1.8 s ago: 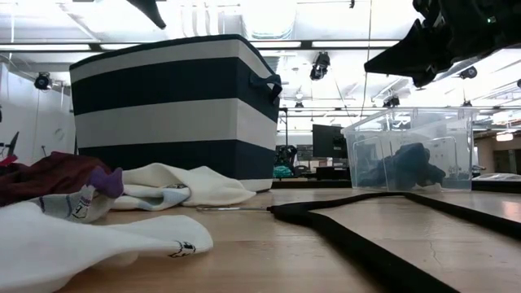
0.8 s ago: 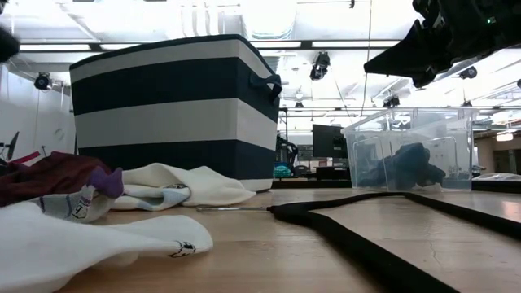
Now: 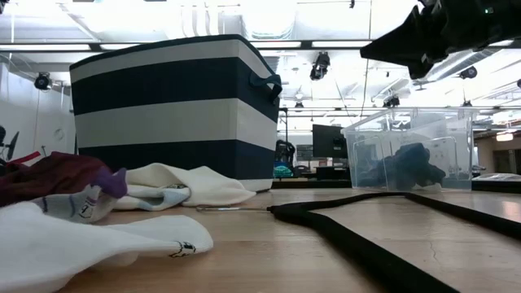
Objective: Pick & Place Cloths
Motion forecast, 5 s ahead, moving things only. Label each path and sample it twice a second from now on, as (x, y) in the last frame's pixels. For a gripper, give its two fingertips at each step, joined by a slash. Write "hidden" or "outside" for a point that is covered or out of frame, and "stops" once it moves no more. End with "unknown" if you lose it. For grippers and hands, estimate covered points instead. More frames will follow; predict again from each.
black Puma underwear: hidden hidden (73, 65) (156, 52) (195, 49) (195, 52) (201, 55) (268, 41) (333, 21) (367, 14) (391, 6)
grey striped sock with purple toe: (72, 202) (75, 203) (73, 189) (88, 192) (100, 198) (106, 203) stops
robot's left gripper: outside outside outside outside outside outside outside outside outside (147, 19)/outside (140, 1)/outside
robot's right gripper: (359, 52)/(359, 52) (355, 30)/(355, 30) (334, 7)/(334, 7) outside outside outside outside outside outside outside outside

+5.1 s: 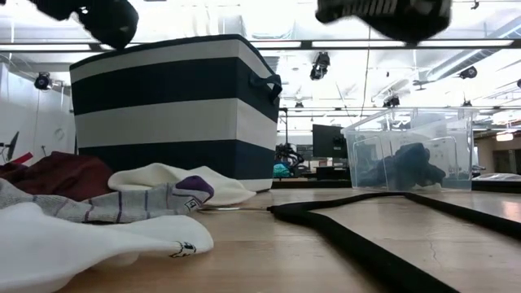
black Puma underwear: (388, 4) (389, 26) (398, 54) (407, 105) (412, 136) (402, 137) (402, 148) stops
maroon garment: (55, 177) (55, 177) (55, 177) (55, 177) (55, 177) (55, 177) (55, 177) (56, 179) (66, 183) (85, 166) (106, 132)
robot's left gripper: (133, 2)/outside outside (111, 12)/outside (102, 34)/(72, 16) (102, 49)/(74, 32) (102, 57)/(75, 38) (117, 71)/(102, 55) (81, 140)/(66, 130) (68, 182)/(53, 184) (72, 190)/(71, 190) (116, 103)/(115, 103)
robot's right gripper: outside outside (375, 11)/(375, 11) (391, 67)/(391, 67) (393, 92)/(394, 92) (370, 83)/(387, 82) (357, 54)/(378, 58) (336, 40)/(352, 49) (328, 26)/(341, 36) (320, 25)/(329, 41) (320, 32)/(323, 49)

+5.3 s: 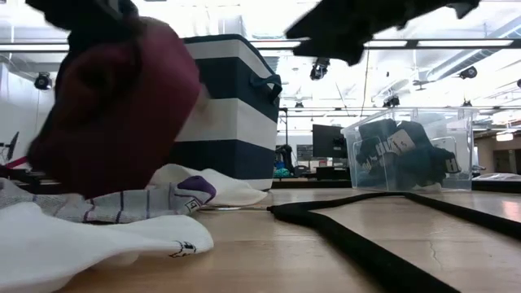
maroon garment: (119, 112) (122, 100) (126, 88) (141, 77) (202, 74) (264, 71) (329, 52) (381, 43) (379, 79) (391, 92) (402, 104)
robot's left gripper: (141, 32)/(140, 31) outside outside outside outside (139, 23)/(134, 21) (127, 37)/(122, 35) (127, 55)/(122, 53) (124, 63)/(119, 62) (126, 59)/(121, 58) (123, 72)/(117, 71)
robot's right gripper: (288, 35)/(294, 51) (209, 30)/(224, 48) outside/(152, 13) outside/(136, 1) (188, 26)/(188, 26) outside outside outside (392, 43)/(392, 43) (406, 89)/(406, 88) (397, 85)/(405, 84)

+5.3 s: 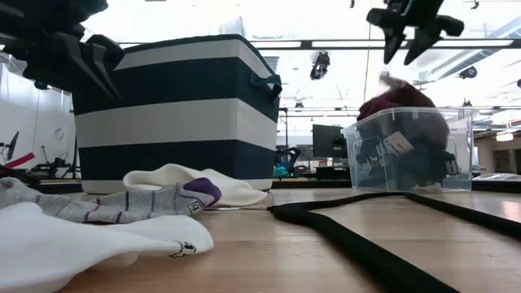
grey striped sock with purple toe: (110, 203) (110, 203) (110, 203) (116, 204) (132, 204) (161, 151) (183, 120) (191, 104) (239, 65) (278, 34) hidden
robot's left gripper: (118, 87)/(113, 86) (117, 94)/(112, 93) (76, 115)/(56, 106) (62, 180)/(8, 171) (58, 197)/(38, 197) (107, 97)/(104, 96) (141, 71)/(138, 69) (146, 48)/(143, 46) (145, 54)/(140, 51) (145, 72)/(130, 62) (147, 76)/(133, 67)
robot's right gripper: (385, 65)/(403, 66) (378, 62)/(395, 68) (318, 22)/(329, 39) (263, 7)/(275, 29) (218, 23)/(233, 40) (188, 17)/(201, 36) (150, 58)/(176, 76) (154, 70)/(172, 81) (188, 81)/(189, 82) (286, 11)/(286, 11) outside

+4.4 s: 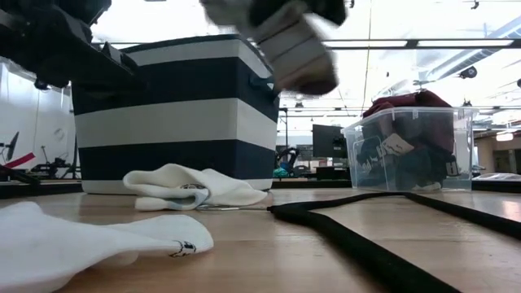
cream socks with light blue patch: (191, 188) (191, 188) (191, 188) (191, 188) (191, 188) (191, 188) (192, 188) (202, 189) (207, 180) (208, 145) (210, 113)
robot's left gripper: (145, 68)/(131, 58) (147, 74)/(134, 64) (143, 93)/(130, 86) (152, 103)/(142, 98) (164, 130)/(158, 129) (162, 143)/(153, 140) (173, 156)/(157, 152) (176, 198)/(164, 203) (179, 188)/(177, 189) (182, 117)/(180, 115) (183, 95)/(180, 92)
robot's right gripper: (250, 25)/(251, 26) outside outside outside outside outside outside outside outside outside (286, 21)/(296, 32)

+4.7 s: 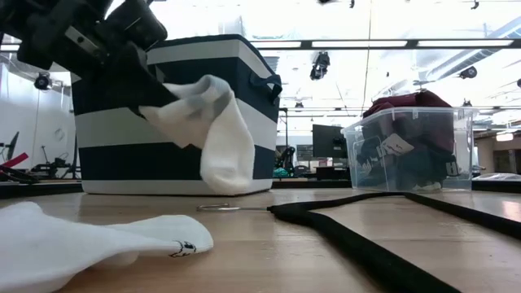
cream socks with light blue patch: (207, 130) (213, 102) (221, 72) (233, 45) (245, 42) (261, 31) (293, 12) (384, 11) hidden hidden hidden
robot's left gripper: (184, 96)/(181, 93) (178, 85)/(175, 81) (195, 37)/(191, 31) (210, 13)/(206, 6) (234, 18)/(231, 12) (229, 22)/(223, 9) (201, 68)/(187, 50) (189, 84)/(173, 68) (185, 89)/(169, 73) (123, 86)/(84, 55) (35, 169)/outside
robot's right gripper: outside outside/(273, 19) (249, 6)/(269, 43) outside/(255, 17) outside/(249, 14) outside/(245, 2) outside outside outside outside outside

